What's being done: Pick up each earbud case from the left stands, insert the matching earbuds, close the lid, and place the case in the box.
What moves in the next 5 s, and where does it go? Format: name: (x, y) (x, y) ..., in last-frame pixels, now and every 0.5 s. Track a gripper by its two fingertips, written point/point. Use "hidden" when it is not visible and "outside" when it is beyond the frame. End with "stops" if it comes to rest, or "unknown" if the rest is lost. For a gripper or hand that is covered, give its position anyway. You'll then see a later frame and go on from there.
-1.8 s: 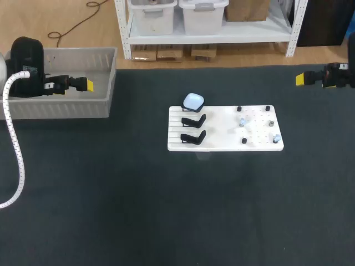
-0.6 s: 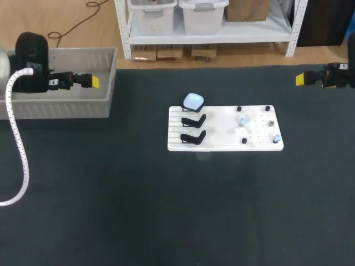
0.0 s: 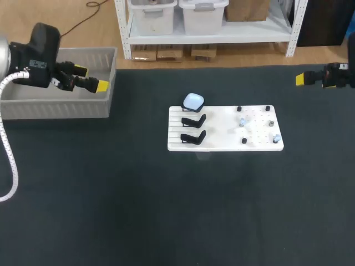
robot's left gripper: (86, 73)/(105, 86) (113, 65)/(120, 87) (136, 65)/(138, 88) (153, 75)/(151, 97) (167, 88)/(165, 106) (176, 96)/(174, 109) (184, 96)/(183, 106) (188, 96)/(187, 106) (190, 97)/(189, 106) (191, 97)/(191, 106) (193, 100)/(192, 106)

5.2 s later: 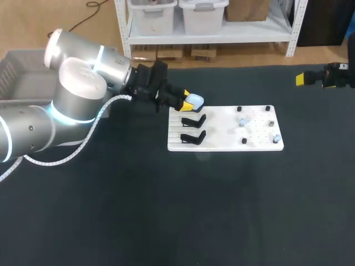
light blue earbud case: (194, 101) (189, 89) (183, 80) (180, 80) (178, 86) (182, 88) (185, 89) stops
robot's left gripper: (193, 101)/(192, 106) (188, 89)/(188, 95) (182, 76)/(182, 82) (179, 80)/(179, 85) (178, 85)/(178, 91) (182, 88)/(182, 94) (186, 86)/(186, 93) stops
robot's right gripper: (298, 83)/(323, 84) (298, 83)/(323, 84) (298, 83)/(323, 84) (298, 83)/(323, 84) (294, 80)/(318, 81) (270, 89)/(294, 84) (244, 97)/(269, 90) (220, 100)/(246, 91) (200, 99)/(226, 89) (190, 98)/(215, 88) (187, 93)/(211, 84)

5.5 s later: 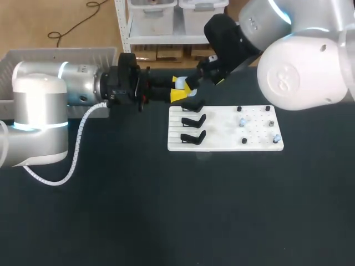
robot's right gripper: (188, 91)/(213, 82) (190, 83)/(216, 74) (199, 71)/(225, 55) (249, 89)/(280, 71) (264, 126)/(295, 107) (270, 138)/(288, 127) (270, 142)/(288, 131) (274, 141)/(288, 133) (273, 142)/(285, 134) (273, 142)/(284, 135) (275, 142)/(283, 137)

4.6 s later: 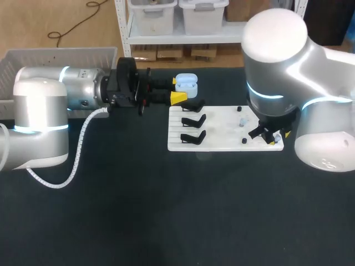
light blue earbud case: (186, 86) (186, 86) (186, 86) (186, 86) (186, 86) (188, 88) (189, 90) (191, 93) stops
light blue earbud: (277, 138) (277, 138) (277, 133) (269, 111) (237, 85) (229, 85) (222, 84) (214, 83) (208, 83) (204, 85) (199, 86)
robot's left gripper: (187, 87)/(186, 94) (187, 87)/(186, 94) (187, 87)/(186, 94) (187, 87)/(186, 94) (187, 87)/(186, 94) (187, 87)/(186, 94) (189, 90)/(188, 97) (192, 94)/(191, 101) stops
robot's right gripper: (274, 141)/(283, 135) (275, 142)/(283, 137) (276, 137)/(282, 134) (268, 115)/(274, 113) (235, 88)/(242, 86) (230, 86)/(236, 84) (220, 84)/(227, 83) (211, 85)/(218, 85) (208, 84)/(215, 84) (200, 89)/(207, 89) (194, 89)/(200, 89)

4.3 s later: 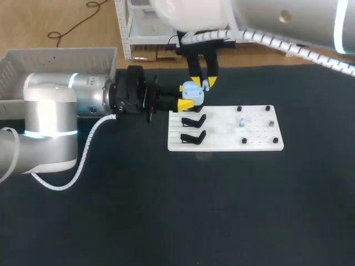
light blue earbud: (206, 85) (201, 85) (196, 86) (193, 84) (194, 82) (196, 83) (196, 84) (195, 87) (195, 88) (196, 89) (197, 91)
robot's right gripper: (204, 86)/(211, 86) (196, 90)/(203, 90) (194, 88)/(200, 88) (193, 87)/(199, 87) (193, 83)/(199, 84) (195, 84)/(201, 85) (197, 86)/(202, 87) (195, 89)/(201, 90) (195, 89)/(200, 90) (196, 92)/(201, 93) (186, 84)/(206, 87)

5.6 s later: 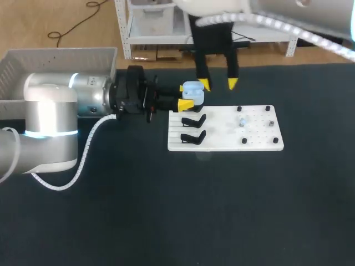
light blue earbud: (243, 122) (243, 122) (243, 122) (243, 122) (243, 122) (243, 122) (243, 122) (243, 122) (242, 121) (243, 118) (246, 106)
robot's right gripper: (213, 89)/(232, 89) (252, 104)/(270, 105) (249, 106)/(267, 111) (243, 116)/(258, 121) (240, 119)/(253, 124) (238, 120)/(250, 125) (239, 121)/(250, 126) (240, 123)/(249, 127) (240, 124)/(246, 126) (240, 119)/(245, 122) (245, 109)/(251, 111)

